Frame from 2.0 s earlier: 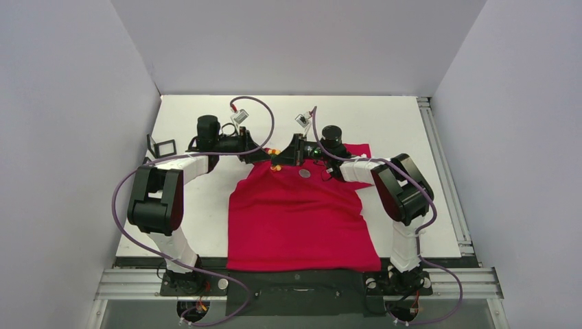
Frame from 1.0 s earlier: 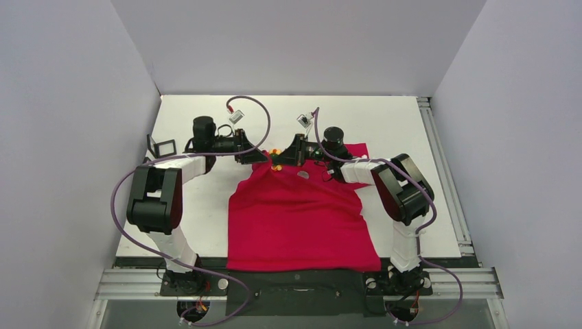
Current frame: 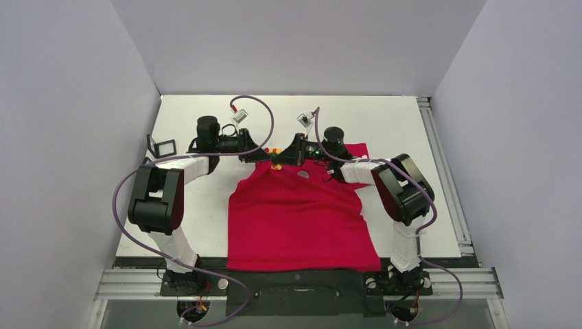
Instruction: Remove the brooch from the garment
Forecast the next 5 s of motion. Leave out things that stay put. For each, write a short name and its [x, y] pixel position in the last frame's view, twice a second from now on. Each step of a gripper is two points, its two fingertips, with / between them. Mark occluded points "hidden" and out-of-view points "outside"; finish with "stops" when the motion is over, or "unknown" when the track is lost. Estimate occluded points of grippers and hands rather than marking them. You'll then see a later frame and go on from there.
robot's left gripper: [271, 156]/[272, 157] [271, 154]/[273, 156] [273, 156]/[273, 156] [267, 151]/[270, 153] [271, 149]/[274, 151] [273, 151]/[275, 153] [274, 148]/[278, 151] [269, 145]/[272, 145] [267, 145]/[270, 145] [267, 147]/[272, 148] [269, 148]/[274, 150]

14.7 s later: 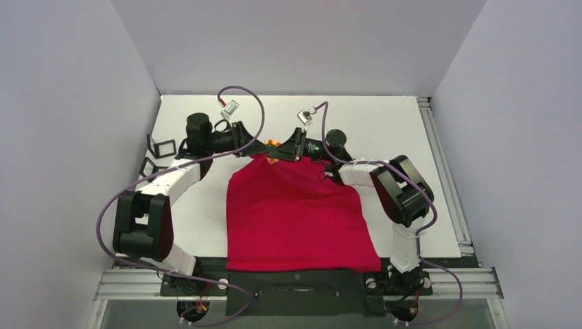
orange and yellow flower brooch: [273, 152] [274, 152] [277, 153] [282, 159] [288, 164] [291, 145] [289, 132] [288, 138] [288, 144] stops
robot's left gripper: [267, 148]/[269, 148] [267, 146]/[270, 146] [260, 150]/[266, 151] [265, 167]/[265, 167] [254, 162]/[255, 162] [245, 135]/[258, 141] [255, 123]/[264, 128] [277, 134]/[284, 147] [282, 137]/[288, 147] [283, 142]/[287, 149] [281, 139]/[283, 143]
robot's right gripper: [266, 155]/[266, 155] [268, 154]/[268, 155] [272, 157]/[273, 157] [276, 165]/[277, 165] [285, 174]/[286, 174] [287, 144]/[287, 144] [287, 132]/[287, 132] [284, 144]/[284, 144] [285, 151]/[285, 151] stops

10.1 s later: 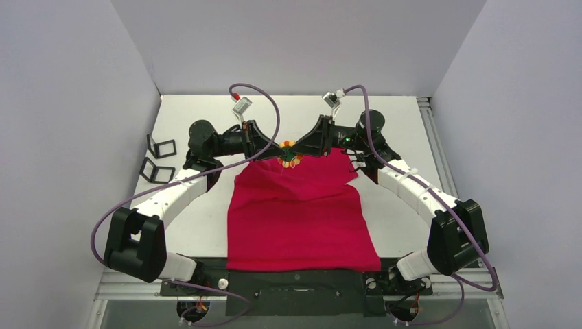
robot's right gripper: [289, 149]/[289, 148] [287, 154]/[287, 153] [286, 153]/[286, 153] [286, 153]/[286, 153] [286, 152]/[286, 151] [289, 154]/[291, 152] [287, 166]/[298, 160] [278, 152]/[288, 147] [283, 139]/[290, 137] [292, 133]/[298, 132] [287, 145]/[291, 145]

